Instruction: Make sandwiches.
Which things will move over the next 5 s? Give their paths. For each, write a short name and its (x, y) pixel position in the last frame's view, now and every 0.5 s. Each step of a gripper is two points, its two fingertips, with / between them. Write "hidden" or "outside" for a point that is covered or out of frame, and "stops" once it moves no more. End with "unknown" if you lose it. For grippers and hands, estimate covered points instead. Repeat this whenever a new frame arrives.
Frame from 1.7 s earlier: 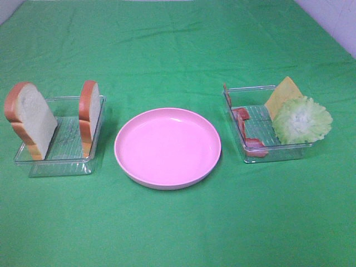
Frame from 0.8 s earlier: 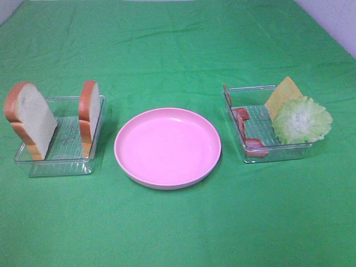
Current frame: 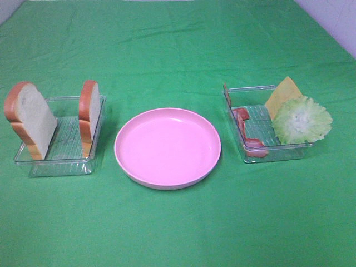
white bread slice: (89, 117) (89, 117) (89, 117) (89, 117) (89, 117) (89, 117) (89, 118) (89, 119) (87, 120) (98, 91) (115, 71)
left gripper: outside outside outside (41, 76)/(46, 73) (50, 87)/(73, 86) (62, 101)/(107, 102) (73, 107)/(104, 108) (83, 111)/(99, 113) (78, 113)/(94, 115) (81, 83)/(97, 82) (90, 62)/(105, 59)

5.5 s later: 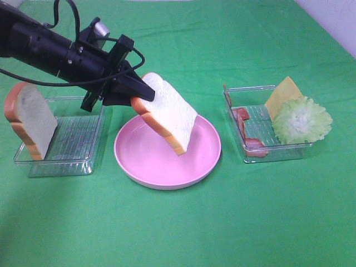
white bread slice: (165, 112) (171, 124) (179, 132) (170, 143) (166, 147) stops
left gripper: (142, 106)/(153, 100) (150, 118)/(161, 111) (159, 127)/(170, 121) (148, 143)/(171, 128) (121, 128)/(150, 120) (74, 85)/(112, 82) outside outside outside outside outside

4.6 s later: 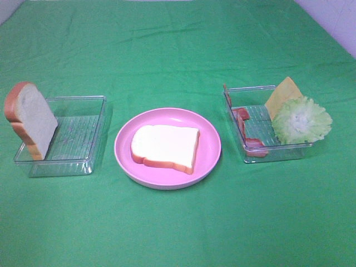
right gripper: outside outside outside outside outside (328, 110)/(355, 123) (319, 99)/(353, 115) (310, 112)/(341, 130) (308, 116)/(331, 133) (310, 113)/(324, 124) (313, 111)/(317, 115)

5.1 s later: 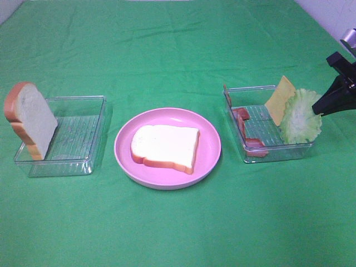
green lettuce leaf: (301, 117) (264, 103) (226, 88) (180, 88) (116, 116) (126, 130) (148, 138) (154, 142) (159, 146) (164, 149) (164, 149)
right gripper: (314, 110)/(317, 113) (274, 95)/(278, 99) (234, 79)/(239, 85) (185, 78)/(190, 84) (118, 107)/(122, 112) (130, 124)/(133, 128) (161, 132)/(166, 135) (173, 116)/(188, 120) (186, 100)/(211, 105) (200, 90)/(233, 95) (224, 103)/(257, 103)

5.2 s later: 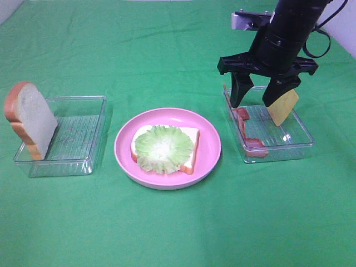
bacon strip: (249, 140) (249, 140) (250, 140) (250, 135) (249, 119) (221, 98) (170, 95) (134, 110) (120, 128) (146, 137) (158, 139)
right gripper: (234, 108)/(266, 106) (229, 123)/(257, 122) (234, 126)/(250, 125) (242, 121)/(245, 122) (247, 104)/(250, 105) (224, 78)/(228, 81) (172, 71)/(176, 76) (134, 84)/(137, 89) (123, 106)/(126, 110) (161, 125)/(164, 128) (170, 130)/(187, 132)

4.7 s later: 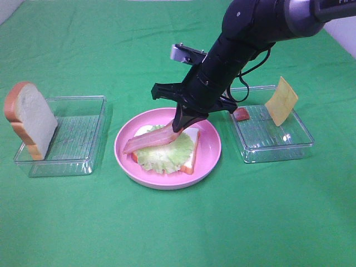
bacon strip: (154, 139) (160, 140) stops
bacon strip: (234, 106) (234, 106) (234, 106) (234, 106) (234, 106) (234, 106) (233, 104) (231, 101) (230, 98) (227, 68) (193, 84)
right gripper: (174, 130)/(176, 132) (168, 130)/(192, 132) (187, 107)/(219, 105) (221, 76)/(255, 74) (219, 70)/(251, 69) (212, 87)/(241, 85) (215, 92)/(237, 91) (219, 89)/(233, 89) (224, 86)/(229, 87) (231, 57)/(235, 58) (196, 73)/(200, 75)

